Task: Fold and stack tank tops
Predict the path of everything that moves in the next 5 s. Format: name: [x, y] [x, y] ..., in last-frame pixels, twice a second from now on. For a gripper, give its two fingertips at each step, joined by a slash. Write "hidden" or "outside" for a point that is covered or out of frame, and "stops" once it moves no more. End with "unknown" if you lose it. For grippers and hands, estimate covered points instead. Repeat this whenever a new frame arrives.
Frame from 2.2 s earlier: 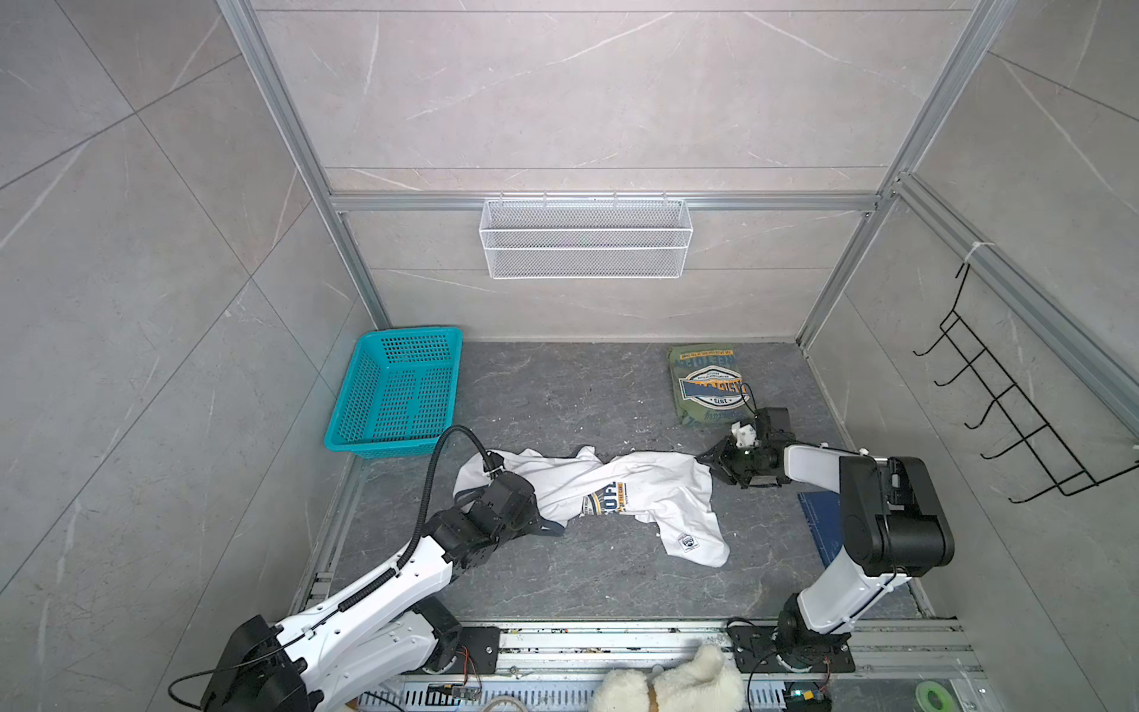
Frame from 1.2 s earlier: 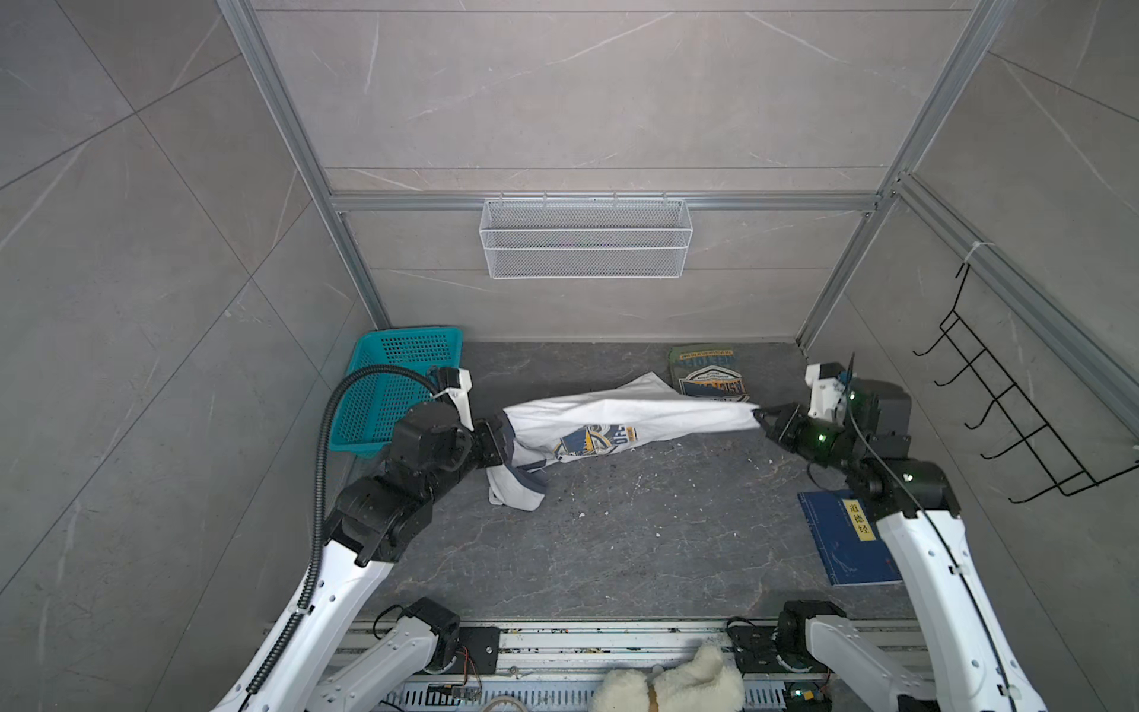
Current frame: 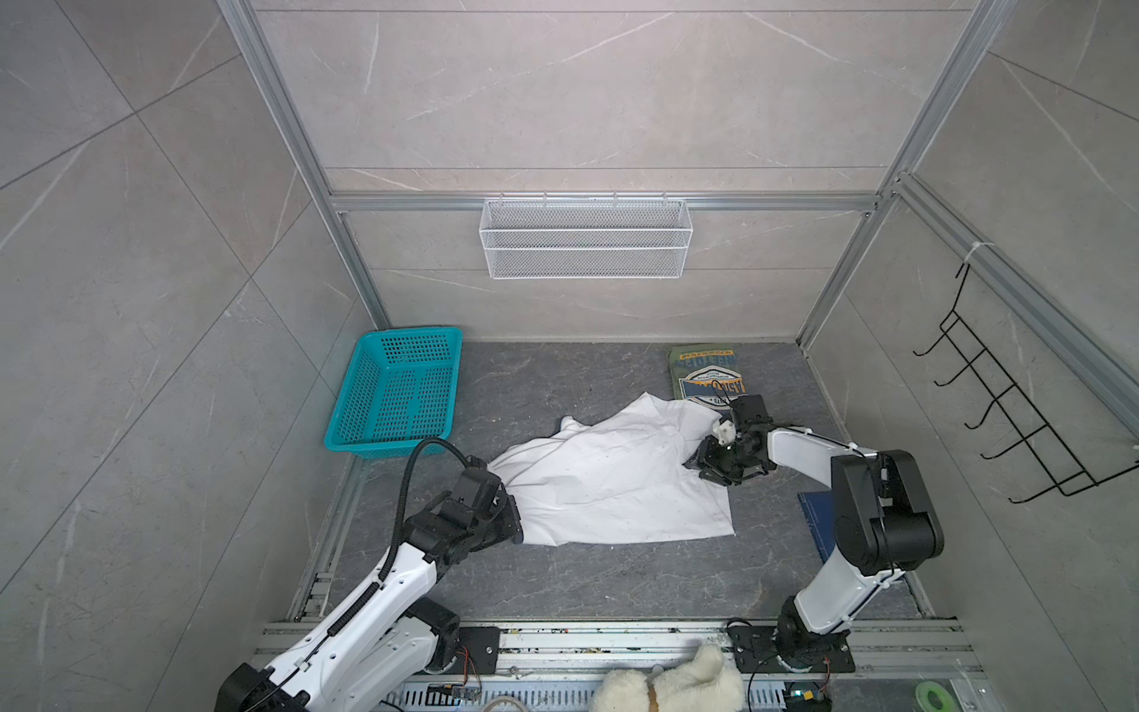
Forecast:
white tank top with navy trim: [616, 481] [616, 481] [616, 481] [616, 481] [616, 473] [614, 441] [612, 432] [610, 422] [609, 413] [601, 476] [603, 500]
left gripper: [521, 532]/[518, 539] [521, 532]/[518, 539] [521, 532]/[518, 539] [521, 532]/[518, 539] [516, 522]/[514, 529] [477, 463]/[475, 472] [486, 450]/[484, 459] [495, 438]/[493, 446] [504, 425]/[502, 433] [517, 507]/[512, 520] [535, 473]/[521, 494]
right gripper: [683, 463]/[701, 477] [682, 461]/[699, 475] [680, 465]/[696, 477] [680, 468]/[689, 475] [692, 456]/[696, 461] [751, 383]/[753, 390] [751, 387]/[753, 393] [751, 391]/[753, 397] [751, 395]/[753, 401] [749, 487]/[755, 498] [733, 471]/[746, 487]

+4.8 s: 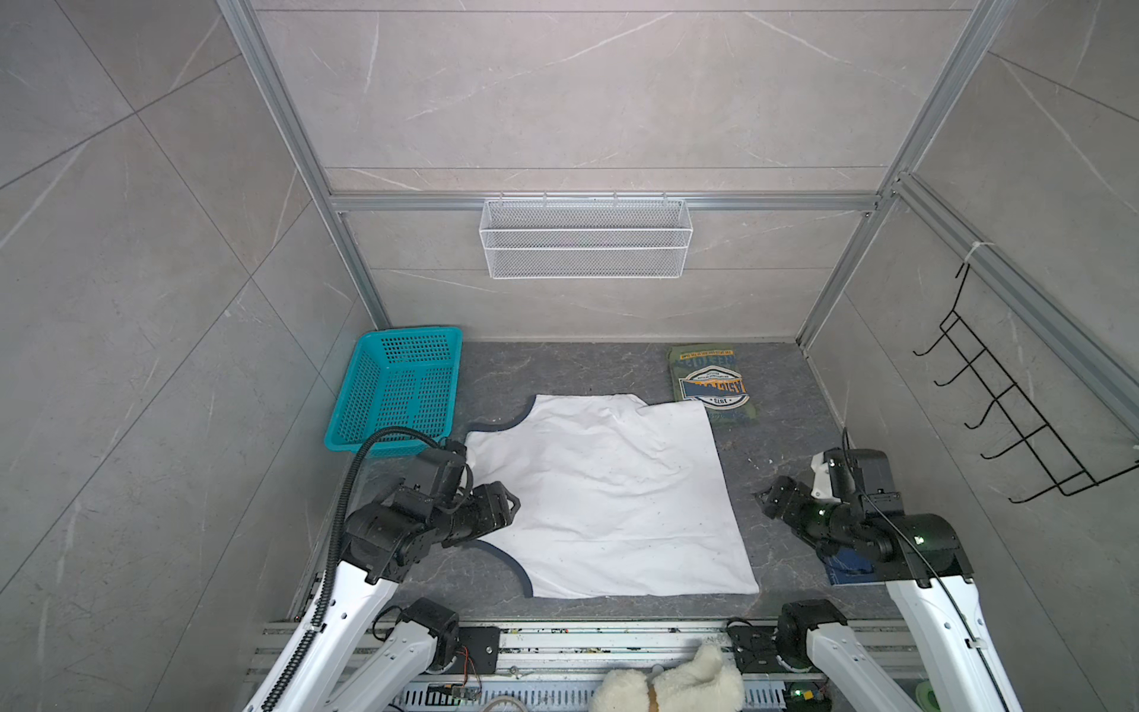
folded green printed tank top: [710, 383] [710, 383] [712, 383] [714, 383] [749, 384] [761, 384] stops
left gripper: [518, 498]/[509, 522] [561, 436]/[539, 454] [565, 447]/[541, 461] [569, 457]/[543, 468] [567, 463]/[540, 474] [569, 423]/[545, 434] [578, 408]/[555, 417] [575, 415]/[552, 424] stops
right gripper: [755, 495]/[767, 514] [699, 434]/[715, 447] [670, 407]/[686, 418] [641, 379]/[657, 390] [684, 376]/[700, 387] [688, 374]/[707, 386] [694, 390]/[714, 401] [685, 393]/[705, 404] [698, 404]/[705, 409] [710, 377]/[715, 383] [714, 376]/[723, 385]

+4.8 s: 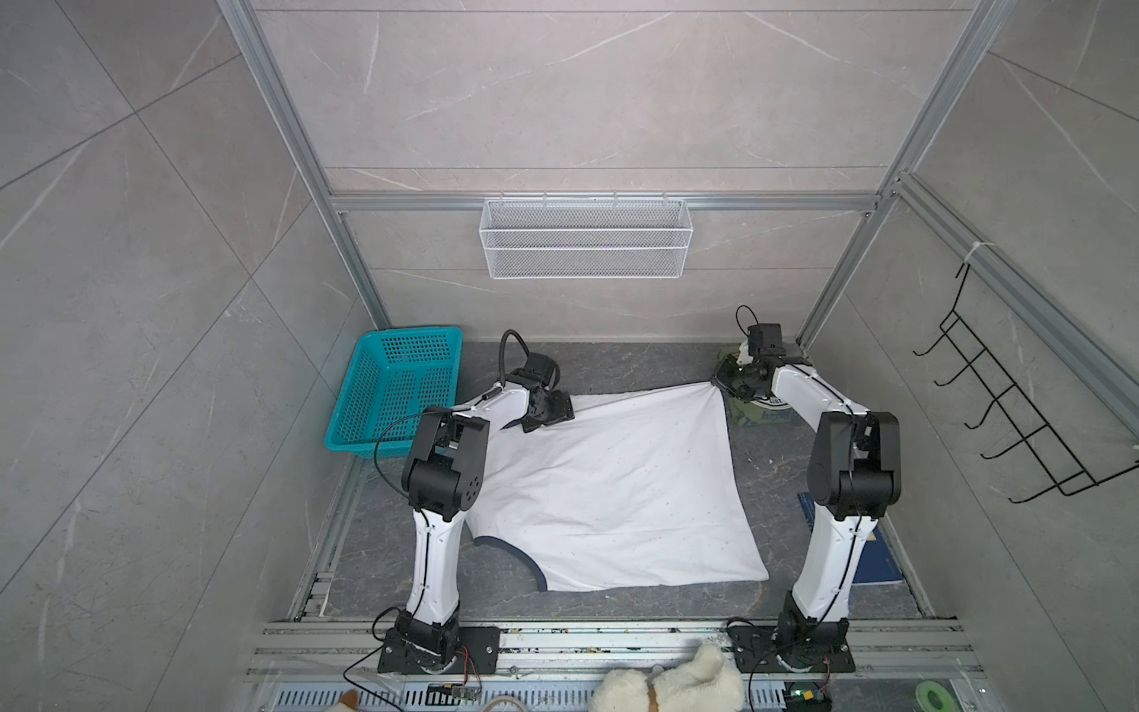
white tank top with navy trim: [616, 491] [614, 493] [614, 493] [613, 492] [613, 486] [614, 482] [614, 481] [653, 484] [653, 484] [655, 484] [665, 484]
left gripper: [573, 417]/[550, 425] [571, 415]/[548, 424] [578, 397]/[557, 406] [571, 392]/[550, 401] [571, 401]/[549, 410] [574, 413]/[550, 422] [582, 418]/[555, 427] [623, 443]/[596, 449] [523, 433]/[502, 449] [533, 446]/[525, 452] [582, 426]/[573, 432]
right gripper: [714, 377]/[719, 383] [715, 374]/[728, 388] [673, 393]/[690, 408] [680, 392]/[696, 406] [677, 394]/[696, 410] [674, 400]/[693, 415] [675, 408]/[694, 422] [717, 409]/[735, 425] [710, 427]/[730, 445] [703, 439]/[724, 458] [703, 449]/[724, 467]

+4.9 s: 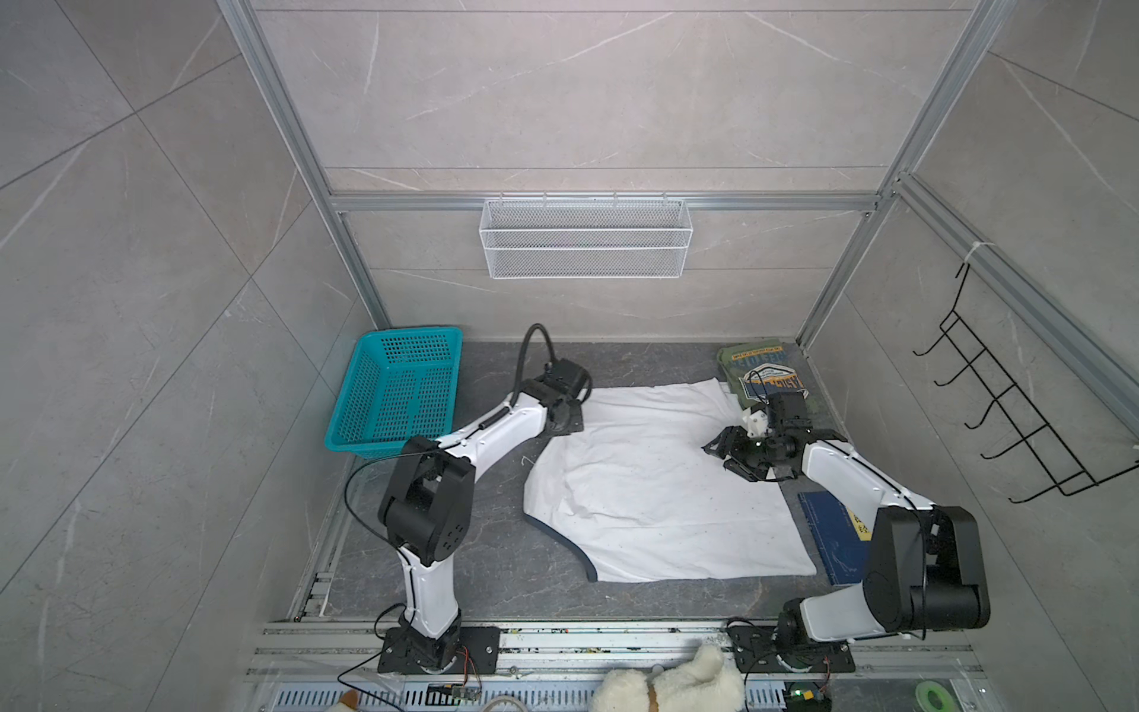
left gripper: [580, 427]/[573, 433] [588, 421]/[575, 428] [596, 418]/[578, 425] [603, 427]/[587, 431] [596, 424]/[587, 428] [535, 413]/[528, 416] [510, 444]/[499, 458] [512, 485]/[499, 505] [516, 505]/[506, 515] [495, 508]/[488, 515] [529, 502]/[511, 512]

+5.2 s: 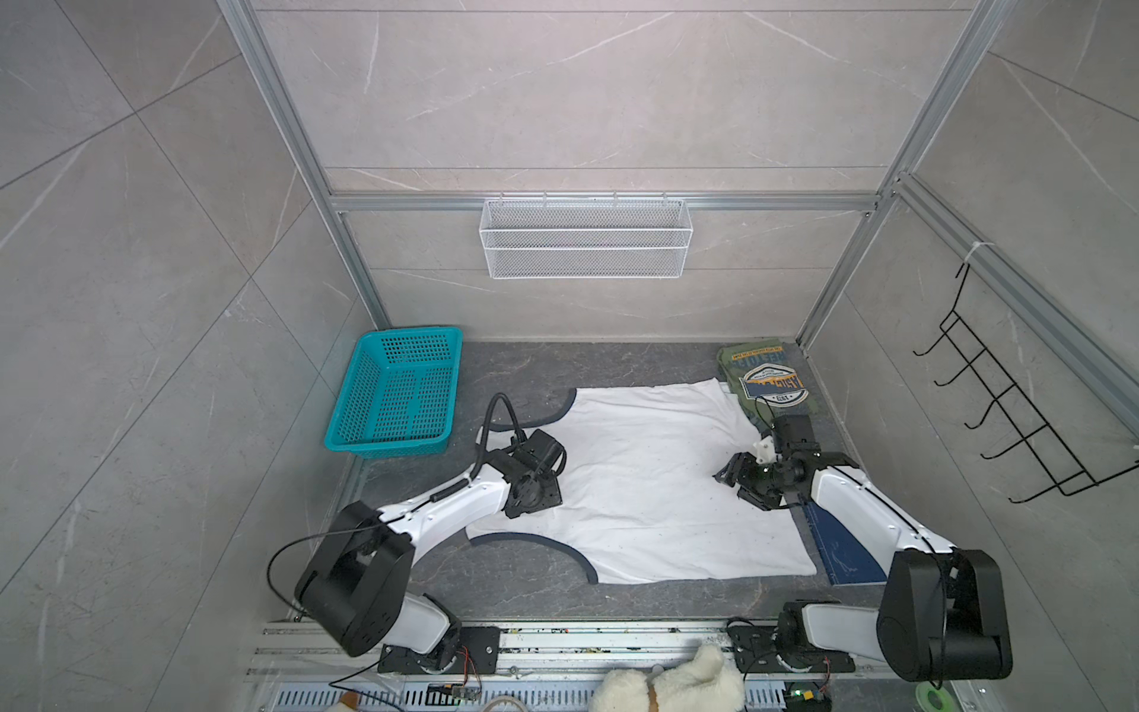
white tank top with navy trim: [646, 484] [643, 484] [623, 486] stops
left gripper: [561, 500]/[536, 511] [553, 495]/[530, 507] [525, 509]/[504, 522] [553, 429]/[530, 443] [562, 377]/[541, 390] [563, 382]/[545, 393] [564, 387]/[549, 396] [563, 391]/[556, 395] stops
right gripper: [714, 477]/[737, 495] [710, 500]/[733, 518] [699, 504]/[724, 522] [696, 441]/[719, 459] [698, 383]/[717, 397] [700, 379]/[717, 394] [703, 376]/[717, 390] [701, 379]/[716, 390] [706, 378]/[714, 384] [708, 373]/[715, 379] [711, 369]/[717, 374]

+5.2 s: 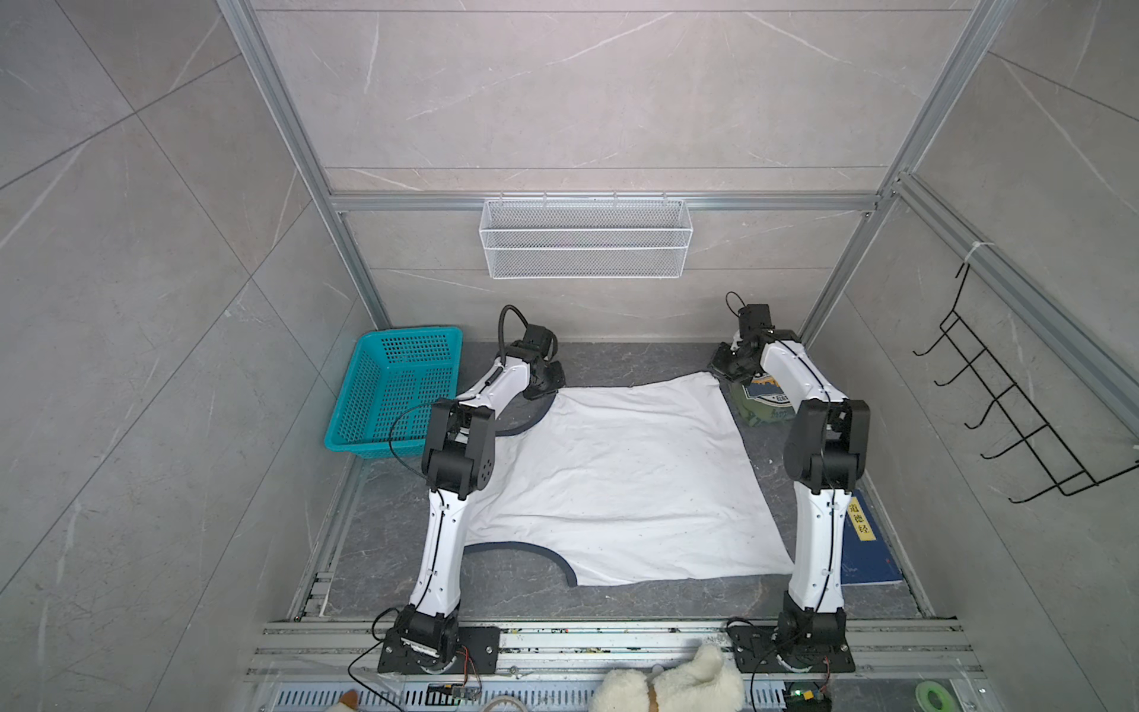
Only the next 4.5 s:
white tank top with navy trim: [623, 484] [623, 485] [622, 491] [621, 505] stops
left gripper: [562, 386]/[557, 390] [567, 402]/[560, 405] [570, 425]/[563, 429] [572, 465]/[565, 469] [571, 485]/[564, 489] [573, 495]/[563, 498] [579, 490]/[559, 502] [589, 482]/[559, 500] [588, 490]/[559, 502] [586, 495]/[559, 504]
right gripper: [712, 367]/[717, 372] [726, 377]/[731, 382] [740, 394]/[744, 399] [750, 430]/[754, 435] [752, 458]/[757, 463] [757, 463]/[766, 473] [755, 451]/[769, 468] [737, 433]/[752, 449] [736, 432]/[747, 443] [739, 431]/[744, 436]

